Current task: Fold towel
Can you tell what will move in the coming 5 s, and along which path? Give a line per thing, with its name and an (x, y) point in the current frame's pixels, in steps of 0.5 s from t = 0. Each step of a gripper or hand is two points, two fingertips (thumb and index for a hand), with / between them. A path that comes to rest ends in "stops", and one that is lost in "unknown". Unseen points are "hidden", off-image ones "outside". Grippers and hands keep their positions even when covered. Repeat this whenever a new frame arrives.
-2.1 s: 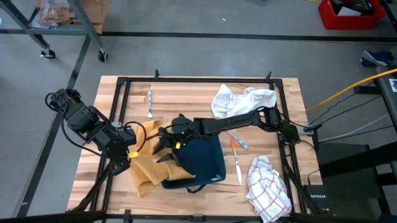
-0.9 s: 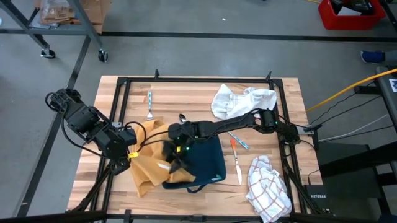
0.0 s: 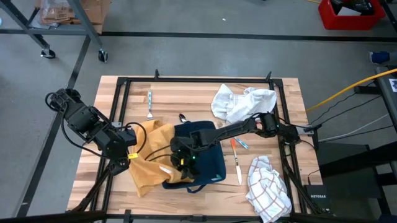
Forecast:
orange towel: (154, 159) (154, 158) (154, 157) (154, 156) (155, 144) (156, 124) (158, 105) (159, 85) (159, 66) (162, 49) (170, 42)
hand on the right: outside outside outside outside outside outside outside outside outside (218, 212)/(225, 202) (231, 211)/(237, 200)
robot's left gripper: (127, 162)/(127, 162) (127, 162)/(127, 162) (127, 162)/(127, 162) (131, 158)/(131, 158) (139, 148)/(139, 148) (148, 113)/(148, 113) (132, 70)/(132, 70) (119, 49)/(119, 49) (114, 22)/(114, 22) outside outside
robot's right gripper: (182, 181)/(179, 174) (187, 179)/(184, 173) (185, 175)/(185, 174) (181, 158)/(181, 158) (190, 124)/(190, 124) (197, 91)/(197, 91) (200, 60)/(200, 60) (195, 33)/(195, 33) (202, 15)/(202, 15) outside outside

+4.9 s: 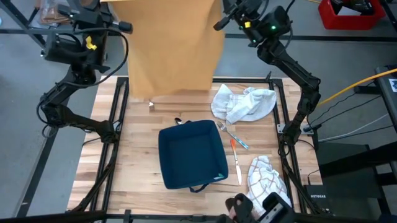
orange towel: (170, 42) (172, 42) (177, 42) (176, 36) (168, 50) (168, 67) (169, 80) (172, 88) (173, 94) (172, 90) (169, 82)
hand on the right: (231, 212)/(237, 201) (232, 206)/(239, 195) (244, 187)/(254, 178) (242, 188)/(251, 178) (234, 208)/(240, 195) outside outside outside outside outside outside
robot's left gripper: outside outside outside outside (112, 2)/(112, 2) (117, 38)/(117, 38) (116, 65)/(116, 65) (120, 76)/(120, 76) (117, 93)/(117, 93) (120, 78)/(120, 78) (117, 59)/(117, 59)
robot's right gripper: outside outside outside outside (215, 1)/(215, 1) (203, 32)/(203, 32) (206, 40)/(206, 40) (203, 57)/(203, 57) (205, 60)/(205, 60) (204, 54)/(204, 54) (201, 45)/(201, 45)

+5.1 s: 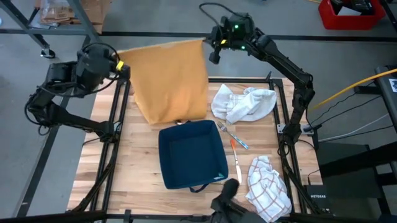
orange towel: (169, 81) (171, 65) (170, 53) (172, 45) (173, 42) (173, 41) (173, 41) (179, 40) (183, 43) (182, 50) (181, 56)
hand on the right: outside outside (268, 210)/(281, 199) (273, 208)/(290, 198) (278, 201)/(298, 192) (281, 192)/(301, 183) (284, 182)/(303, 174) (301, 182)/(323, 175) (306, 187)/(327, 180) (297, 191)/(315, 185) (287, 195)/(302, 189)
robot's left gripper: (118, 52)/(118, 52) (106, 16)/(106, 16) (97, 5)/(97, 5) outside outside outside outside outside outside outside (118, 13)/(118, 13)
robot's right gripper: (203, 37)/(203, 37) (223, 9)/(223, 9) (228, 7)/(228, 7) outside outside outside outside outside outside outside (238, 11)/(238, 11)

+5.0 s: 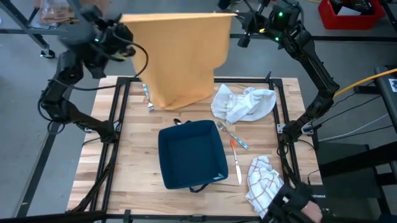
orange towel: (181, 56) (182, 59) (183, 63) (172, 53) (169, 46) (168, 43) (177, 47) (196, 62) (191, 59) (183, 55) (183, 45)
hand on the right: (287, 195)/(302, 189) outside outside (285, 214)/(300, 201) (283, 197)/(303, 186) (286, 191)/(307, 184) (278, 197)/(295, 186) (276, 198)/(291, 186) (278, 199)/(293, 190) (272, 198)/(287, 191) (276, 198)/(288, 184)
robot's left gripper: (118, 13)/(118, 13) (133, 47)/(133, 47) (130, 39)/(130, 39) outside outside outside outside (155, 58)/(155, 58) (138, 39)/(138, 39) (129, 15)/(129, 15) outside
robot's right gripper: (238, 11)/(238, 11) (237, 36)/(237, 36) (242, 29)/(242, 29) outside outside outside outside outside outside (225, 12)/(225, 12) outside

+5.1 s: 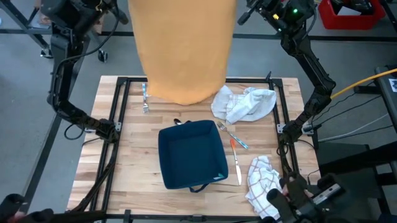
orange towel: (184, 43) (186, 41) (188, 39) (184, 43) (175, 53) (170, 66) (172, 71) (175, 75) (174, 75) (176, 81) (180, 89)
hand on the left: (36, 219)/(19, 214) (45, 210)/(28, 203) (54, 201)/(37, 193) outside outside outside outside outside outside outside outside
hand on the right: (277, 198)/(288, 183) (278, 189)/(288, 175) (279, 181)/(288, 167) outside outside outside outside outside outside outside outside
robot's left gripper: outside outside outside outside (103, 17)/(103, 17) (95, 33)/(95, 33) (97, 34)/(97, 34) (117, 40)/(117, 40) (115, 41)/(115, 41) (119, 44)/(119, 44) (133, 68)/(133, 68)
robot's right gripper: outside outside outside outside (229, 10)/(229, 10) (227, 19)/(227, 19) (227, 22)/(227, 22) (217, 30)/(217, 30) (215, 32)/(215, 32) (225, 15)/(225, 15) (224, 41)/(224, 41)

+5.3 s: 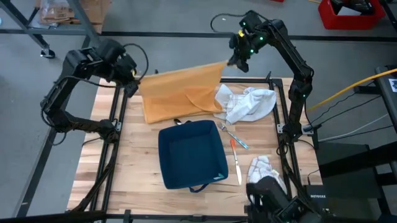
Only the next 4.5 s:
orange towel: (182, 94) (184, 101) (187, 107) (188, 108) (187, 107) (186, 104) (186, 102) (186, 102) (187, 107) (187, 108)
robot's left gripper: (138, 83)/(138, 83) (138, 95)/(138, 95) (141, 115)/(141, 115) (144, 107)/(144, 107) (144, 101)/(144, 101) (144, 95)/(144, 95) (144, 88)/(144, 88) (146, 90)/(146, 90) (149, 102)/(149, 102) (153, 109)/(153, 109)
robot's right gripper: (230, 64)/(230, 64) (224, 79)/(224, 79) (229, 96)/(229, 96) (224, 92)/(224, 92) (221, 86)/(221, 86) (219, 86)/(219, 86) (218, 77)/(218, 77) (222, 81)/(222, 81) (224, 95)/(224, 95) (226, 101)/(226, 101)

